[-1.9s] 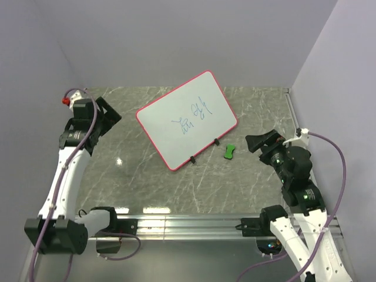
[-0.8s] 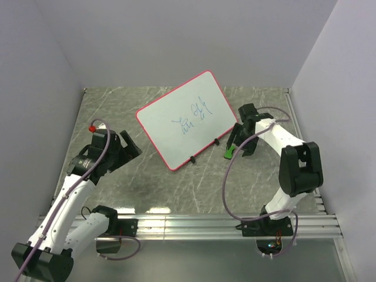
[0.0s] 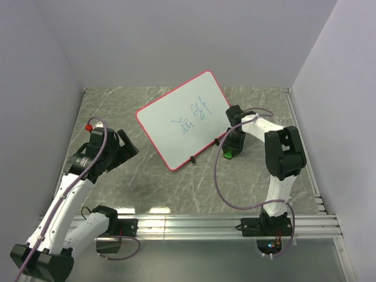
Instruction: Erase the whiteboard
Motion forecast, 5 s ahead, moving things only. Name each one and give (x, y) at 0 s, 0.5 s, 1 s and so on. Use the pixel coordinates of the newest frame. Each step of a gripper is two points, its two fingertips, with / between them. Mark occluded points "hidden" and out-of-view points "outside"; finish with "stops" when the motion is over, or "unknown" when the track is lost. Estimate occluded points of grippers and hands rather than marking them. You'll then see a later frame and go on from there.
green eraser: (229, 152) (230, 152) (231, 152) (233, 155) (237, 158) (239, 161) (223, 140) (182, 117) (170, 113) (188, 114) (196, 121)
left gripper: (138, 152)/(122, 130) (138, 153)/(121, 130) (138, 153)/(121, 131) (142, 154)/(124, 133) (151, 145)/(134, 126) (160, 136)/(147, 124) (166, 131)/(160, 127) (166, 129)/(162, 128) (165, 128)/(161, 126) stops
right gripper: (223, 150)/(235, 155) (225, 151)/(236, 155) (226, 151)/(236, 154) (229, 154)/(237, 156) (234, 156)/(241, 159) (237, 159)/(242, 164) (222, 137)/(224, 143) (182, 114)/(182, 121) (170, 110)/(170, 116) (188, 111)/(189, 118) (195, 119)/(198, 125)

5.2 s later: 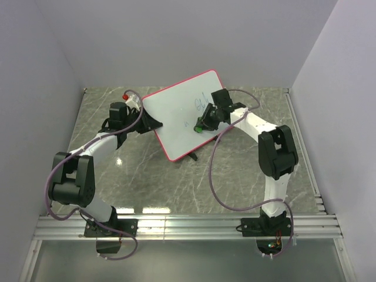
green eraser: (199, 125) (182, 127) (182, 125) (212, 106) (213, 107) (194, 107) (190, 96) (199, 98) (201, 97) (190, 83) (208, 96)
right gripper: (198, 122)/(202, 128) (180, 123)/(185, 129) (180, 122)/(185, 128) (211, 103)/(215, 109) (211, 105)/(216, 110) (192, 104)/(197, 110) (189, 93)/(193, 99) (198, 96)/(202, 102) (200, 94)/(204, 100) (190, 80)/(193, 86) (207, 93)/(211, 100)

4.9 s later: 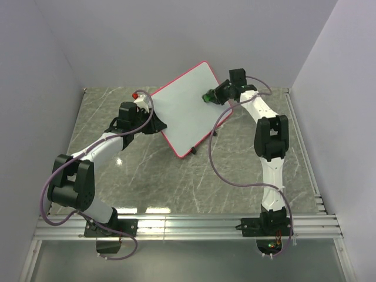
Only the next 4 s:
red-framed whiteboard: (191, 109) (192, 107) (193, 107) (193, 107) (195, 106) (192, 108) (183, 110) (186, 112) (186, 112)
green eraser: (208, 96) (207, 96) (193, 82) (197, 93) (231, 128) (233, 146) stops
left gripper: (167, 126)/(164, 125) (170, 128)/(167, 126) (172, 129)/(169, 127) (173, 131)/(170, 128) (170, 132)/(167, 130) (167, 135)/(164, 131) (156, 142)/(155, 122) (154, 139)/(152, 117) (145, 126)/(135, 103)
right gripper: (207, 93)/(211, 100) (207, 93)/(210, 99) (192, 79)/(195, 86) (197, 90)/(200, 96) (229, 125)/(235, 132) (230, 142)/(246, 155) (230, 144)/(248, 158) (228, 139)/(245, 151) (220, 103)/(237, 114)

